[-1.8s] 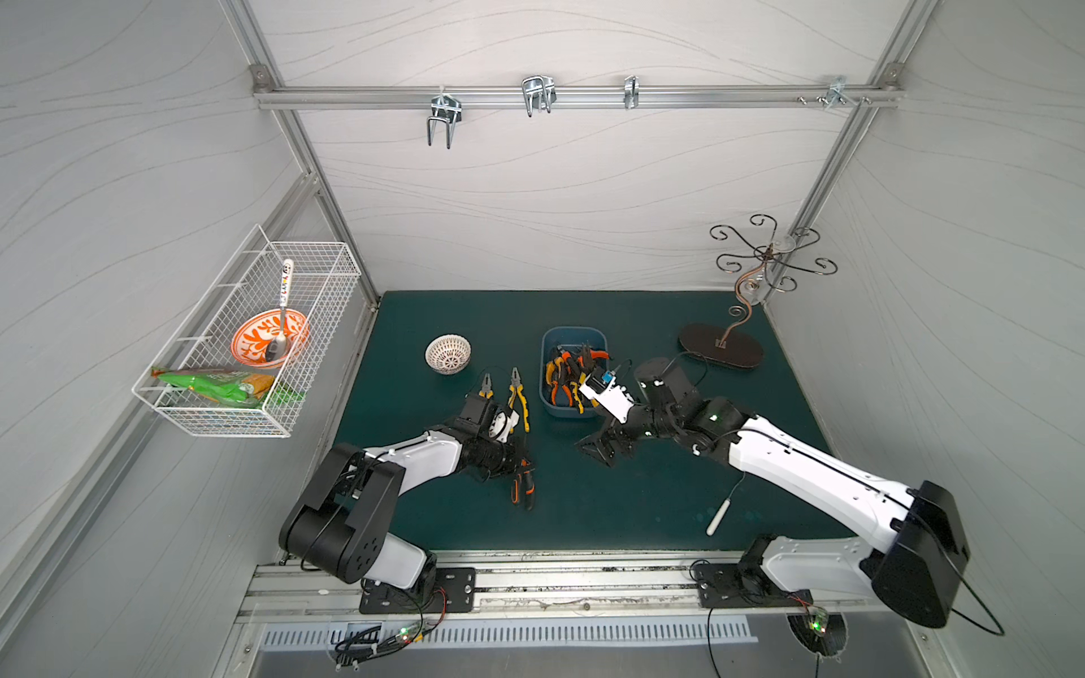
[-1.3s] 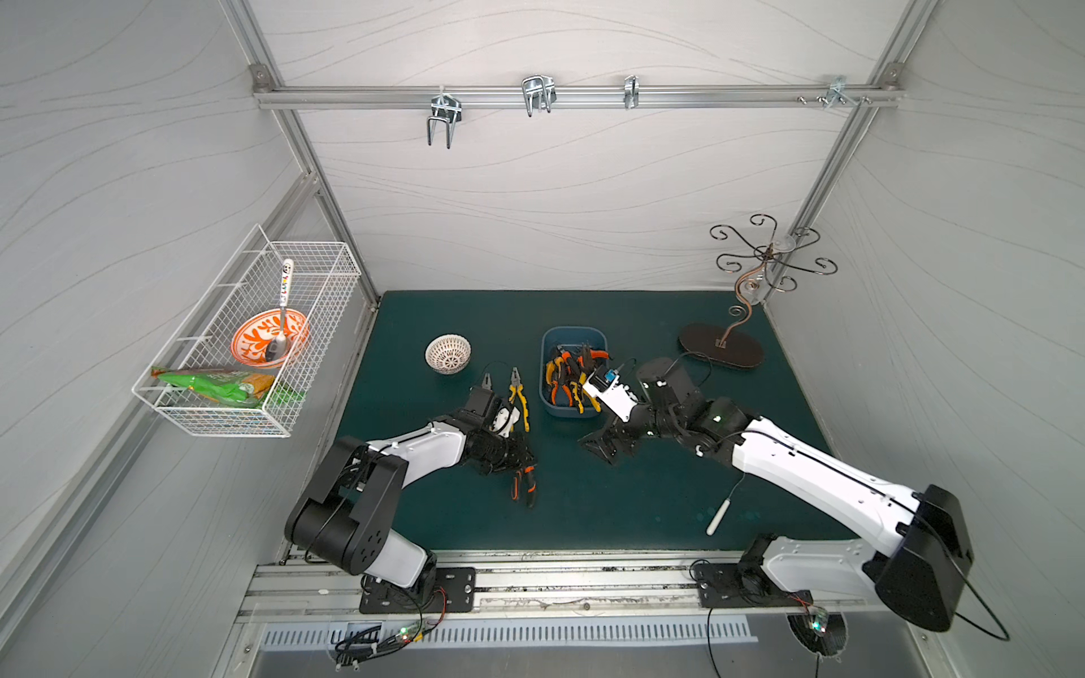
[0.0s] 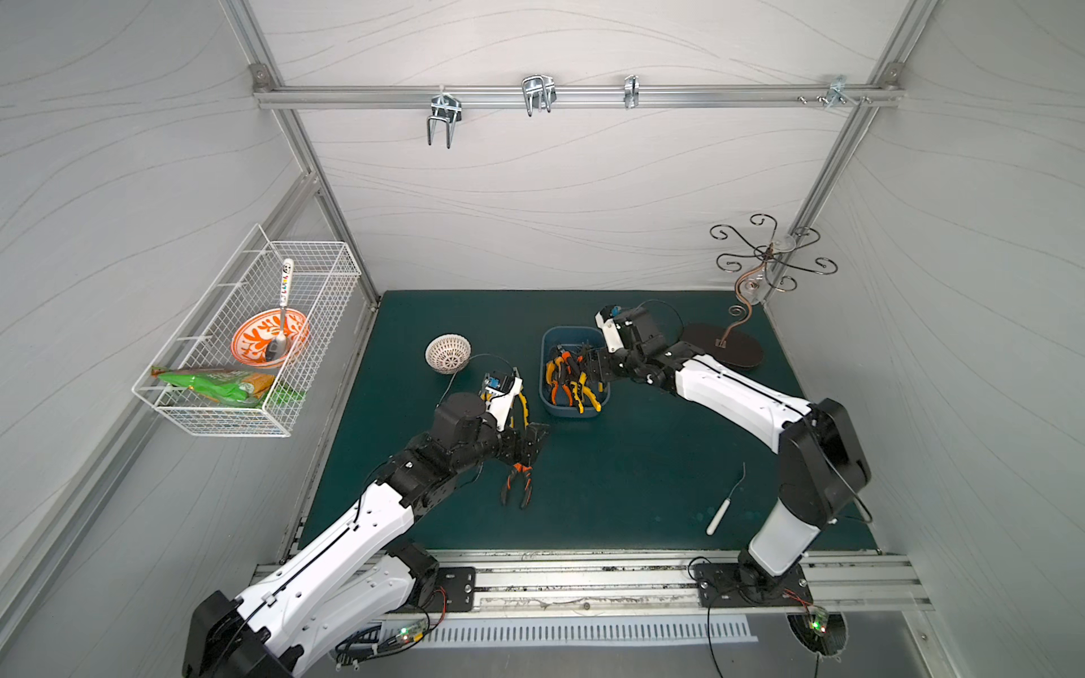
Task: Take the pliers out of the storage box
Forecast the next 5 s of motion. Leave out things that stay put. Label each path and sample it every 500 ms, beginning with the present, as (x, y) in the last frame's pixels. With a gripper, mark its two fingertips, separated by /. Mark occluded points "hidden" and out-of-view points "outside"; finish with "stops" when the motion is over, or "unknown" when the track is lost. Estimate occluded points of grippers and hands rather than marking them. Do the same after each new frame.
yellow long-nose pliers: (587, 380) (587, 380) (588, 376) (593, 363) (597, 349) (595, 349) (592, 358) (582, 364) (542, 395) (494, 455) (481, 474)
left gripper: (539, 454)/(548, 431) (537, 456)/(546, 432) (537, 456)/(546, 432) (547, 447)/(555, 424) (573, 415)/(582, 392) (592, 383)/(600, 364) (595, 367)/(601, 353) (585, 368)/(588, 360) (540, 404)/(540, 395) (494, 457)/(495, 448) (483, 471)/(484, 462)
right gripper: (592, 361)/(598, 378) (575, 354)/(581, 371) (580, 356)/(585, 366) (589, 346)/(592, 354) (595, 332)/(597, 340) (597, 329)/(599, 338) (600, 332)/(602, 341) (599, 328)/(603, 349) (593, 355)/(603, 376) (563, 423)/(591, 440) (561, 443)/(591, 460)

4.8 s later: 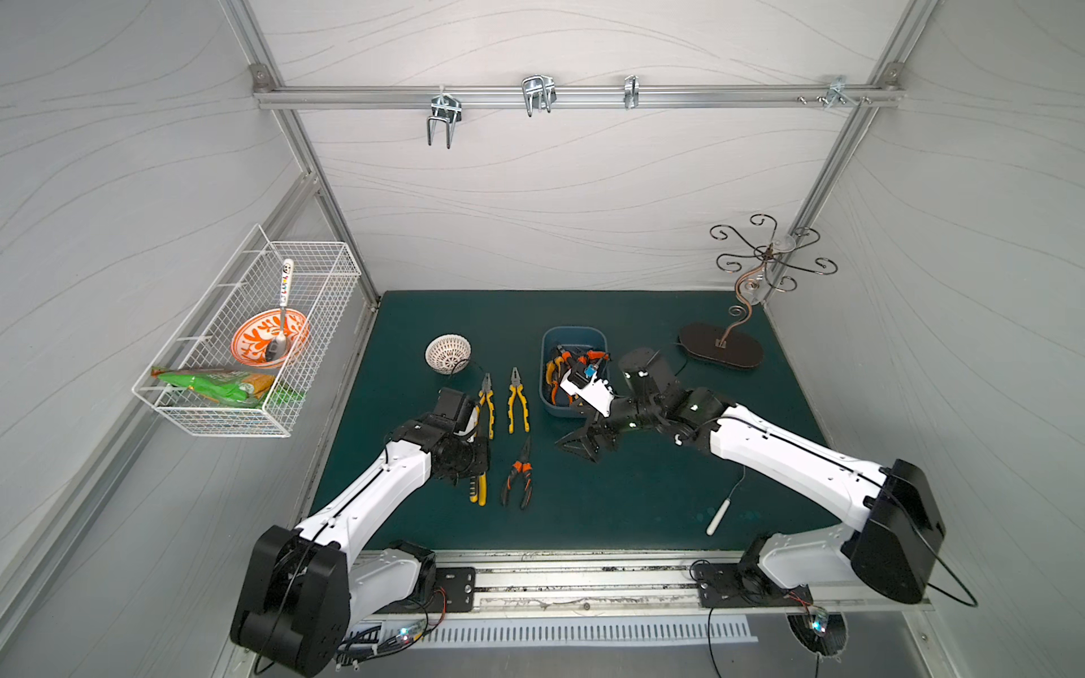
left gripper: (481, 470)/(483, 461) (485, 473)/(487, 464) (484, 474)/(491, 465) (479, 475)/(492, 465) (497, 457)/(505, 442) (530, 443)/(536, 421) (542, 443)/(551, 419) stops
right gripper: (559, 442)/(590, 459) (563, 444)/(593, 461) (566, 455)/(597, 472) (569, 456)/(598, 473) (583, 410)/(605, 429) (588, 364)/(600, 383) (577, 352)/(589, 367) (570, 363)/(580, 378) stops

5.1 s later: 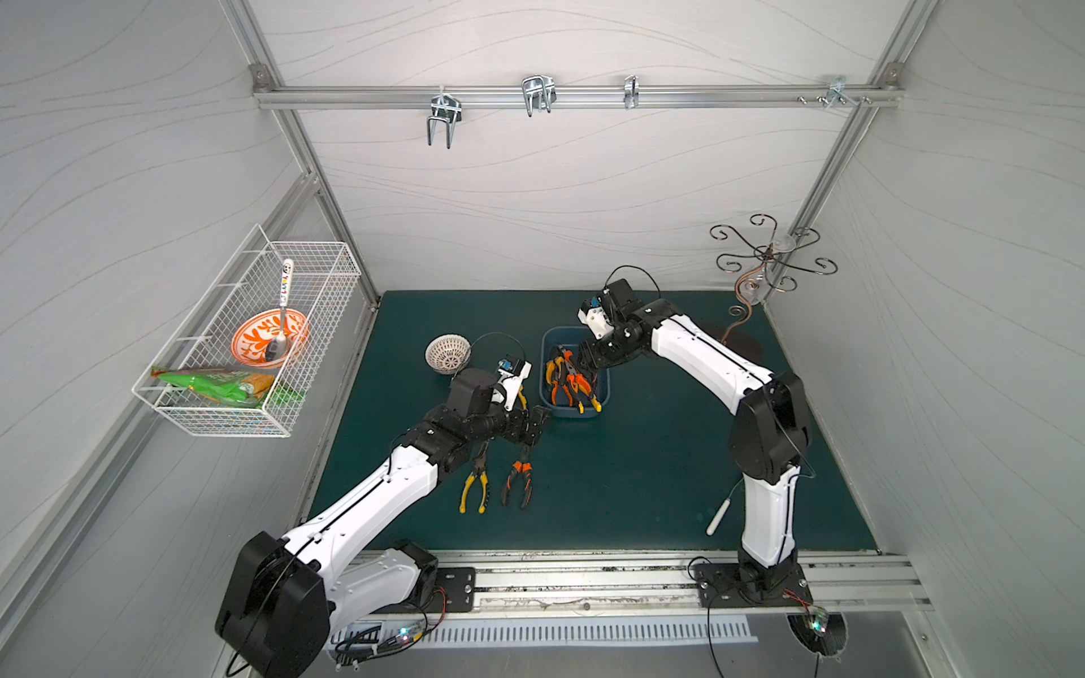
bright orange long-nose pliers: (576, 373) (576, 375) (575, 375) (572, 373) (571, 372) (573, 366) (575, 359) (571, 359) (568, 358) (542, 363) (482, 390)
left gripper: (539, 439)/(548, 415) (539, 439)/(548, 415) (539, 439)/(548, 415) (539, 439)/(548, 415) (539, 439)/(548, 415) (550, 408)/(554, 385) (565, 370)/(561, 347) (563, 365)/(560, 348) (562, 360)/(560, 349) (537, 364)/(536, 356) (479, 388)/(481, 380)
right gripper: (578, 359)/(588, 373) (578, 368)/(588, 380) (580, 370)/(590, 381) (576, 371)/(587, 383) (575, 371)/(582, 379) (577, 364)/(582, 372) (580, 356)/(583, 364) (581, 356)/(586, 369) (582, 356)/(590, 374) (578, 367)/(590, 387) (544, 405)/(570, 425)

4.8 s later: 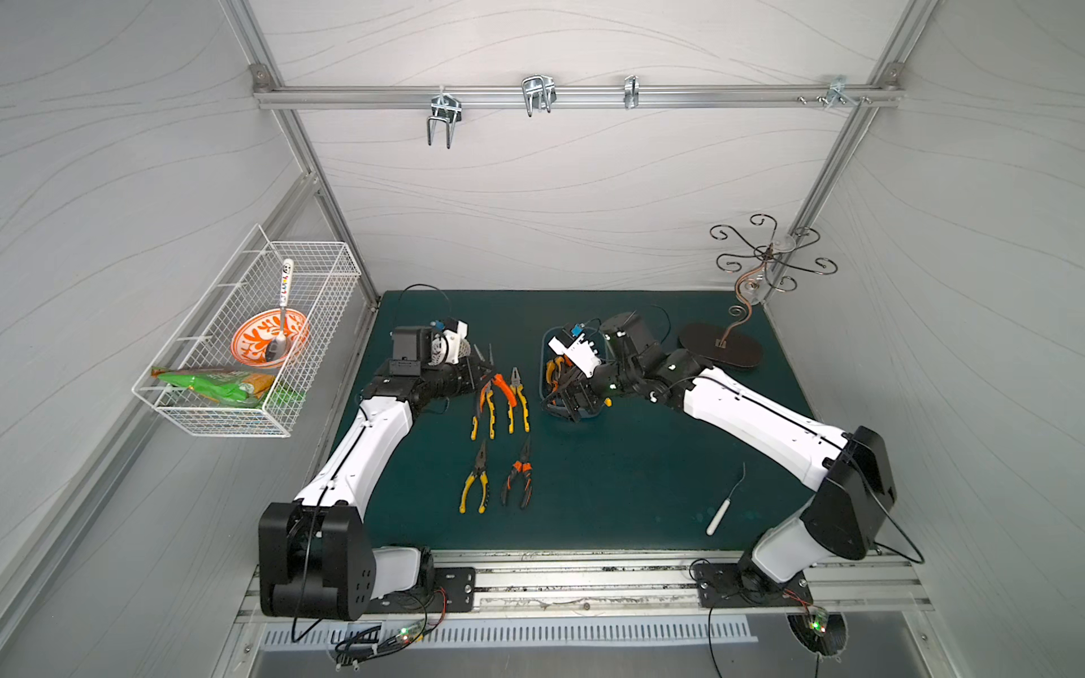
bright orange long-nose pliers: (495, 381) (457, 407) (444, 417) (440, 420) (439, 420) (439, 421) (436, 423) (433, 425) (432, 425) hidden hidden
left gripper: (492, 380)/(492, 371) (453, 404)/(459, 398) (440, 414)/(447, 409) (436, 418)/(445, 413) (434, 418)/(450, 413) (435, 413)/(453, 406) (450, 405)/(465, 394) (466, 398)/(477, 381) (520, 379)/(523, 359) (555, 372)/(565, 359) (559, 376)/(574, 370)
right gripper: (551, 398)/(575, 419) (531, 420)/(559, 437) (527, 425)/(556, 442) (531, 428)/(560, 446) (534, 427)/(563, 446) (537, 423)/(565, 441) (551, 409)/(577, 428) (566, 395)/(588, 414) (590, 376)/(605, 398) (601, 381)/(614, 403) (606, 383)/(619, 405)

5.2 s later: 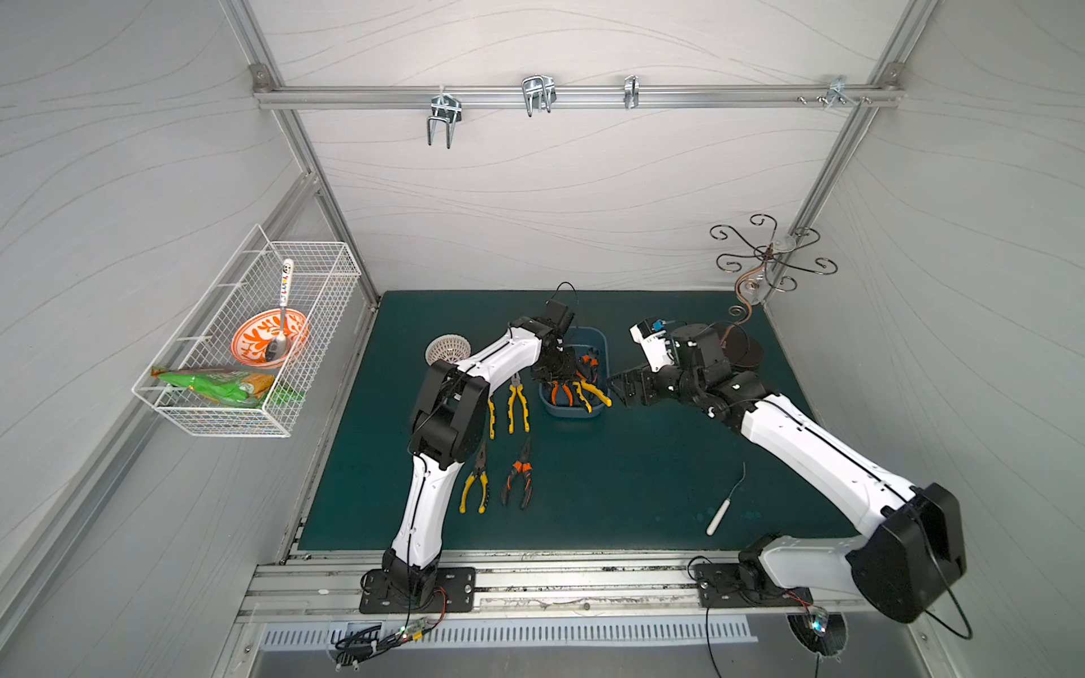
amber-handled combination pliers: (558, 368) (558, 368) (576, 368) (594, 368) (612, 368) (620, 359) (619, 374) (593, 441) (576, 461) stops
left gripper: (556, 378)/(571, 373) (558, 378)/(566, 375) (576, 383)/(583, 378) (594, 388)/(599, 381) (612, 393)/(615, 385) (618, 399)/(627, 381) (605, 418)/(615, 395) (544, 453)/(556, 427) (529, 454)/(542, 427) stops
right gripper: (607, 381)/(621, 403) (609, 380)/(622, 402) (612, 370)/(623, 392) (615, 359)/(623, 381) (619, 349)/(624, 371) (626, 353)/(628, 364) (627, 371)/(629, 379) (602, 431)/(605, 439) (583, 449)/(588, 458) stops

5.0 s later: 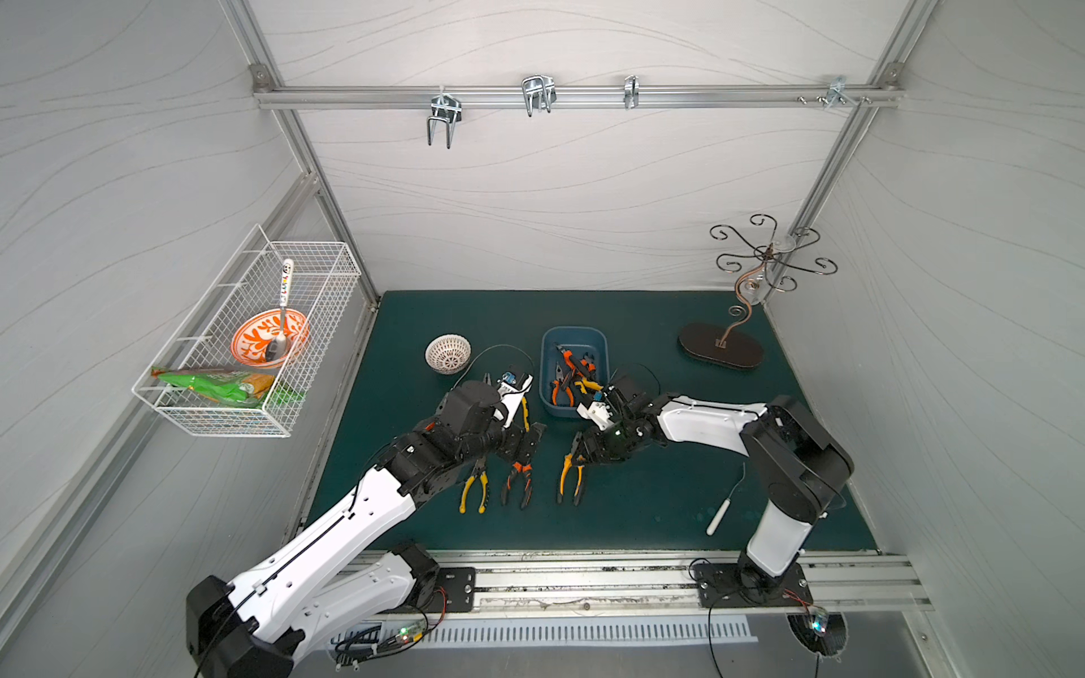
orange and black cutting pliers: (588, 368) (588, 368) (588, 368) (588, 368) (588, 368) (588, 366) (588, 357) (587, 348) (591, 343) (604, 346) (616, 348)
left gripper: (531, 453)/(544, 427) (531, 453)/(544, 427) (534, 451)/(548, 425) (568, 393)/(583, 376) (573, 382)/(589, 373) (576, 375)/(591, 369) (576, 366)/(587, 360) (575, 358)/(582, 351) (578, 356)/(583, 347) (587, 364)/(592, 351) (596, 373)/(602, 354)
right gripper: (575, 449)/(581, 461) (575, 447)/(583, 464) (571, 444)/(580, 464) (612, 420)/(624, 441) (617, 419)/(630, 440) (619, 417)/(633, 438) (621, 410)/(635, 430) (623, 403)/(636, 423) (623, 391)/(635, 410) (620, 374)/(629, 388) (618, 356)/(623, 366)

